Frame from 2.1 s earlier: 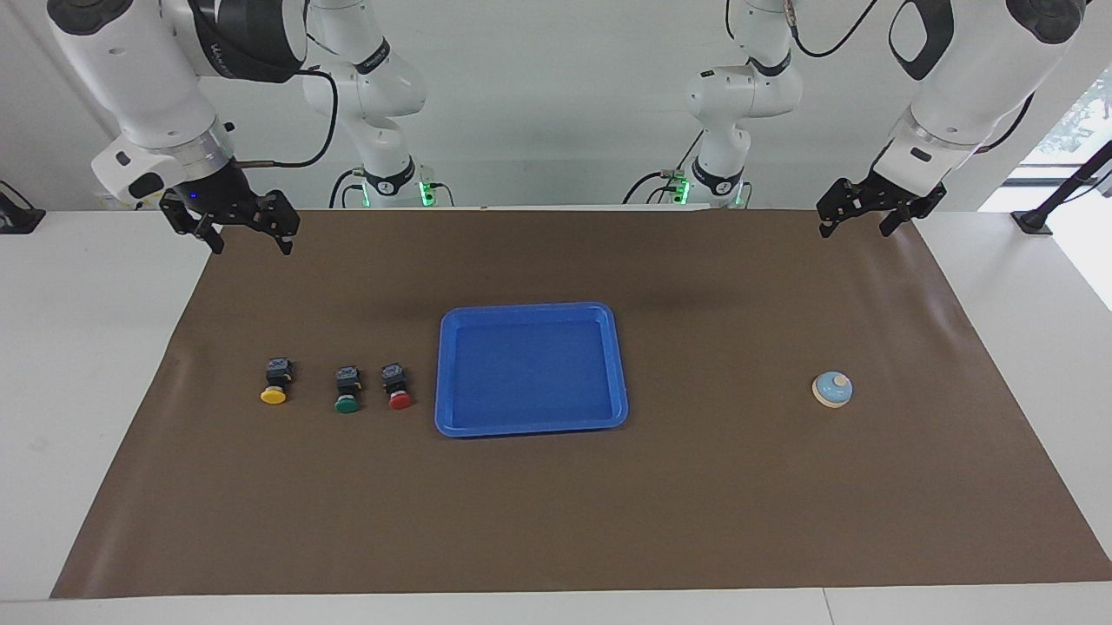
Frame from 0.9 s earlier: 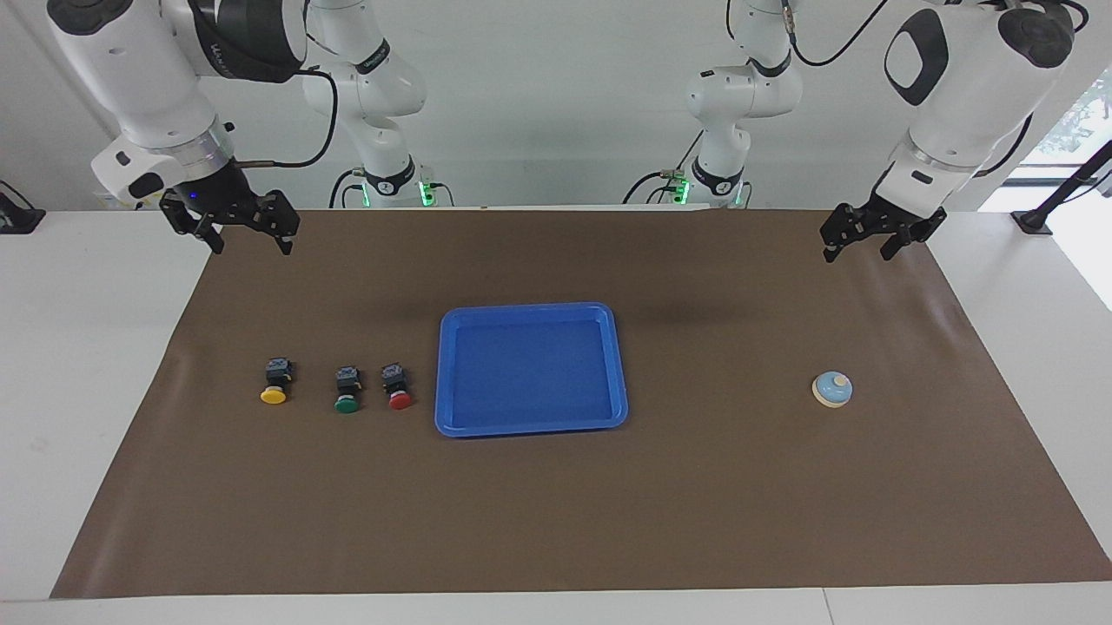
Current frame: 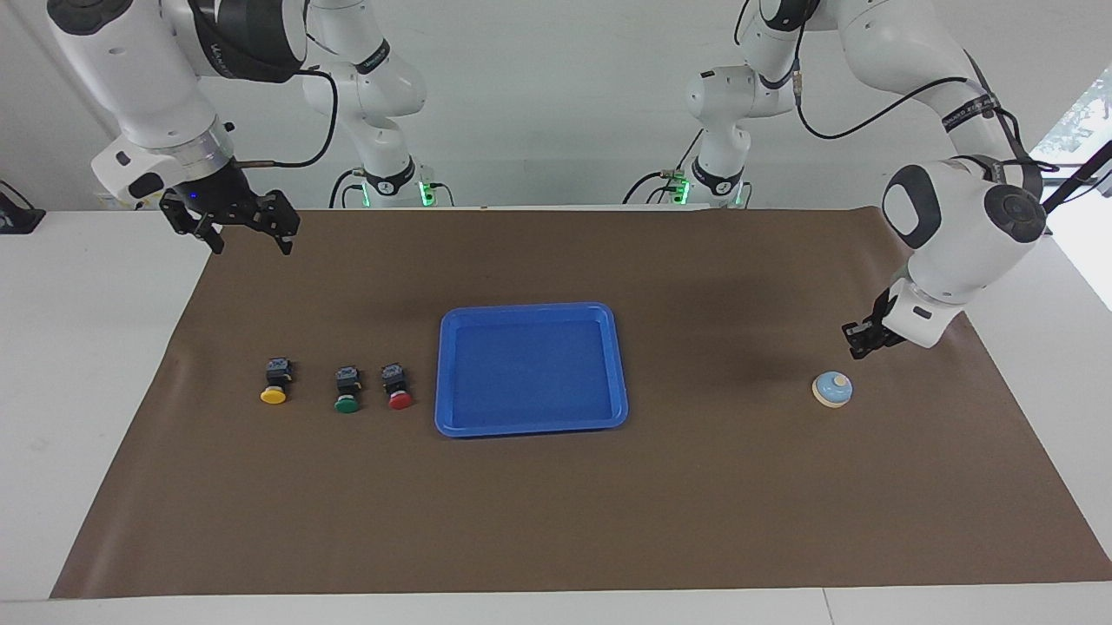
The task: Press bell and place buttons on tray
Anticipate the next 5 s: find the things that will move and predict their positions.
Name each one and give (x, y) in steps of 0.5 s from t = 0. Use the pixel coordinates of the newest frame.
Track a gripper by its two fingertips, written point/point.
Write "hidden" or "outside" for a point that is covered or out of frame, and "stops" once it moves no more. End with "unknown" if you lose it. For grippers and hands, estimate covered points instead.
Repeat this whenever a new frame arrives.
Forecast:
robot's left gripper: (860, 352)/(860, 352) (848, 372)/(848, 371) (843, 377)/(843, 377) (845, 354)/(858, 351) (817, 268)/(869, 265) (824, 236)/(879, 233) stops

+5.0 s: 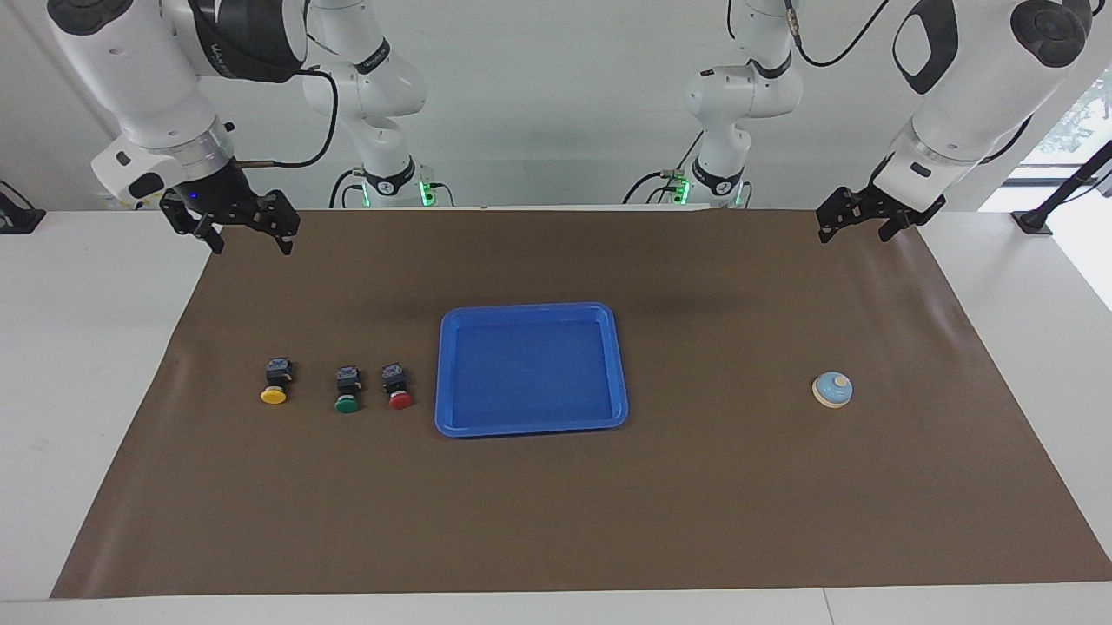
red push button: (396, 387) (396, 387) (396, 387) (396, 387) (396, 387) (396, 387) (396, 387) (396, 387) (401, 385) (436, 377) (524, 369)
robot's right gripper: (221, 248)/(285, 249) (221, 248)/(285, 249) (224, 247)/(288, 246) (284, 304)/(344, 301) (347, 361)/(400, 355) (359, 373)/(409, 366) (366, 376)/(413, 370) (375, 380)/(411, 374) (382, 381)/(403, 377) (418, 370)/(441, 365) (526, 357)/(548, 356)

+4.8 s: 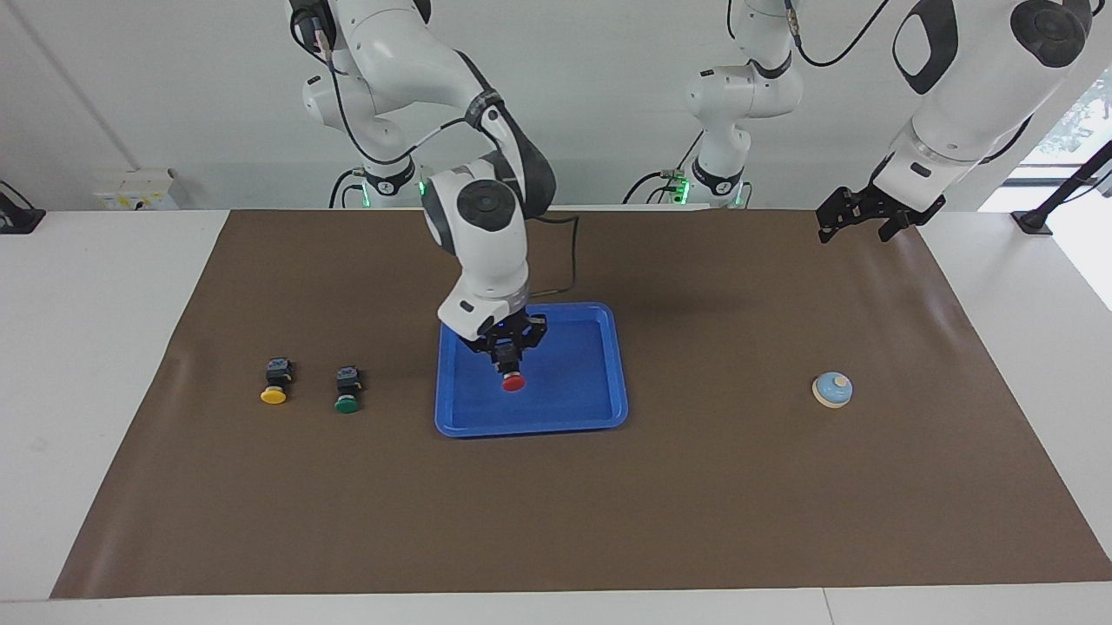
red push button: (509, 368) (560, 371) (571, 367) stops
robot's right gripper: (496, 359)/(518, 357) (549, 362)/(570, 363) (558, 361)/(578, 361) (566, 357)/(586, 358) (553, 356)/(593, 356) (456, 371)/(508, 369) (340, 386)/(391, 383) (334, 385)/(382, 380) (329, 385)/(372, 380) (337, 389)/(368, 385) (345, 390)/(367, 386)

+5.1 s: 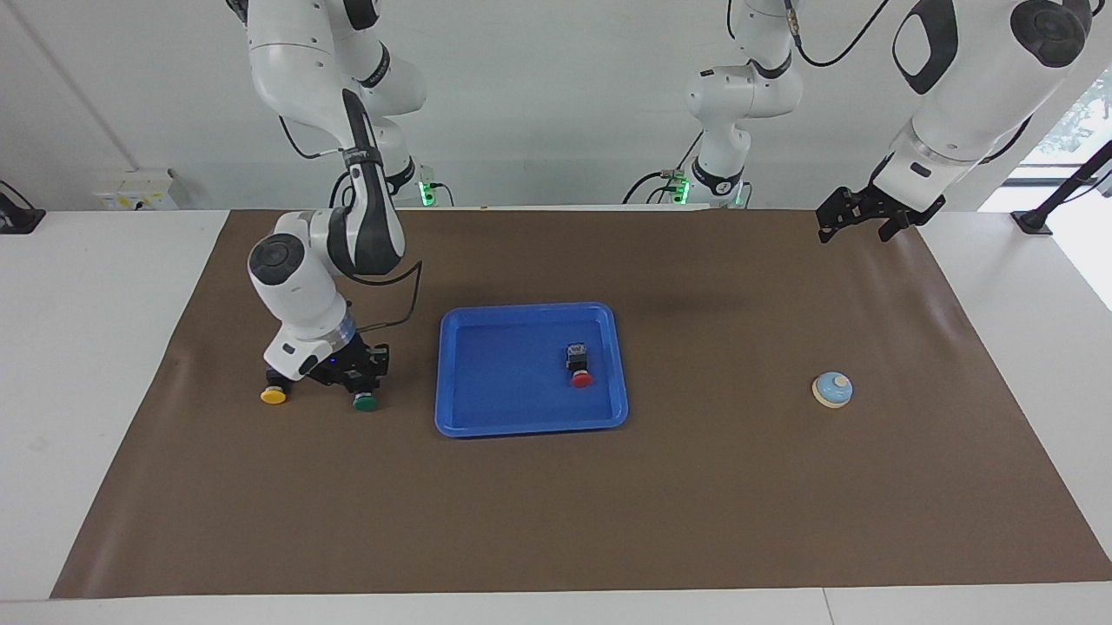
green push button: (363, 387) (435, 364) (530, 358) (532, 375) stops
robot's right gripper: (352, 388)/(375, 384) (426, 361)/(450, 359) (523, 356)/(545, 357) (520, 376)/(542, 378) (520, 373)/(545, 375) (480, 363)/(530, 365) (310, 373)/(365, 369) (255, 384)/(307, 376) (252, 373)/(301, 366) (259, 377)/(299, 371) (269, 378)/(291, 374)

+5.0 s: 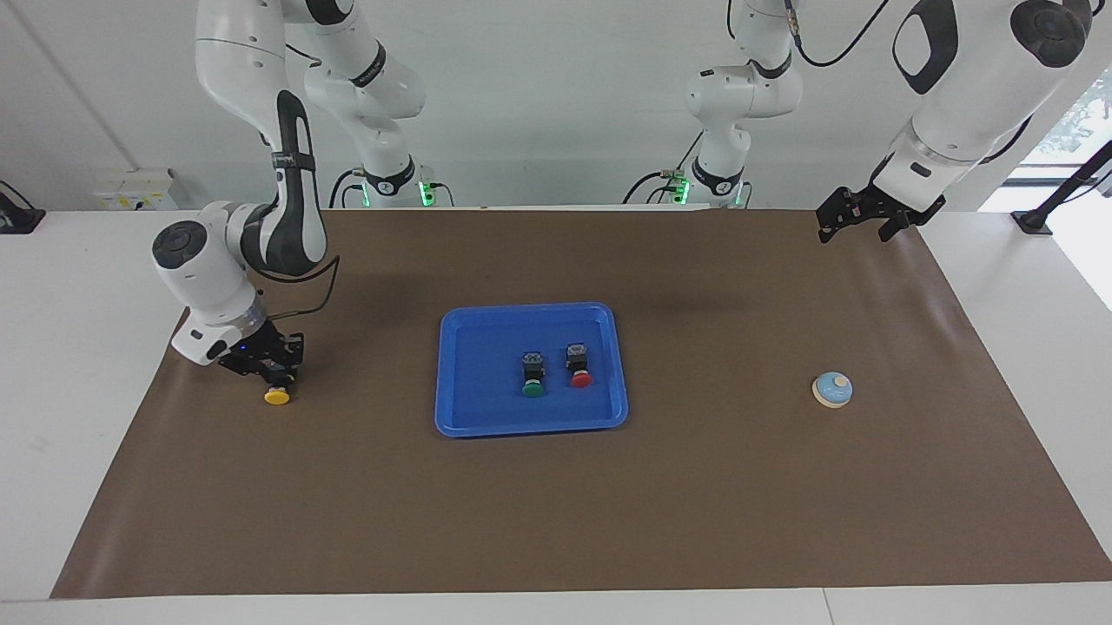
yellow push button: (278, 382) (348, 383) (471, 368) (482, 378) stops
robot's right gripper: (269, 378)/(291, 374) (341, 378)/(364, 374) (463, 362)/(485, 361) (472, 374)/(493, 373) (466, 372)/(501, 371) (403, 336)/(456, 337) (341, 290)/(397, 289) (309, 262)/(367, 258) (263, 263)/(322, 257) (255, 255)/(315, 249) (253, 249)/(315, 244)

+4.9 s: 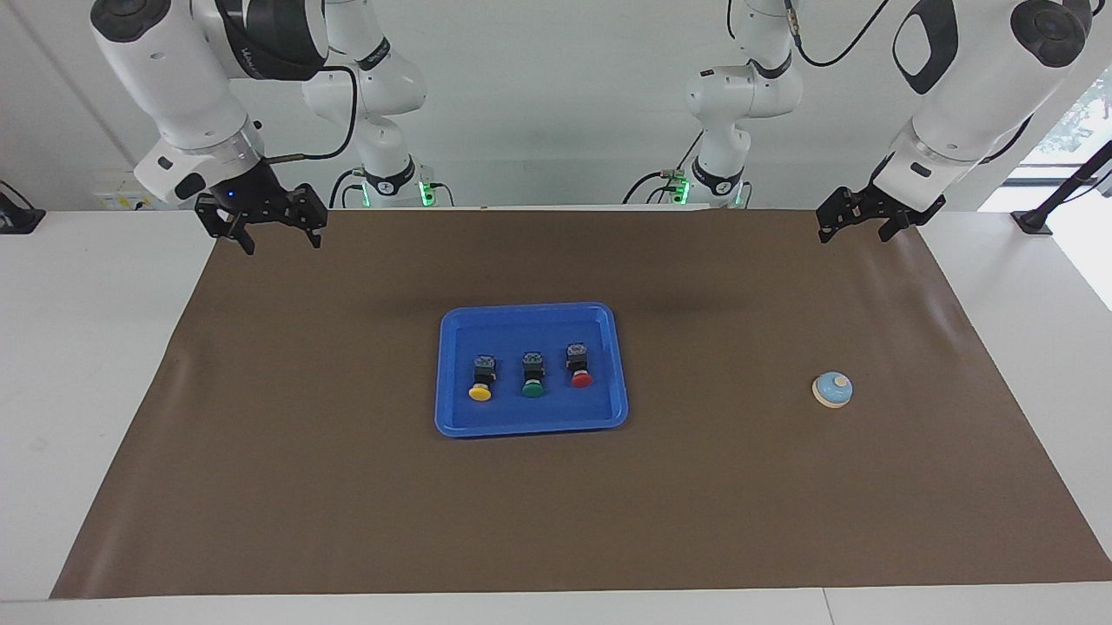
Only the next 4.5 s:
robot's left gripper: (827, 238)/(882, 235) (827, 238)/(882, 235) (827, 238)/(882, 235) (827, 238)/(882, 235) (827, 238)/(882, 235) (827, 238)/(882, 235) (827, 238)/(882, 235) (828, 239)/(882, 234) (845, 261)/(861, 259) (847, 337)/(847, 337)

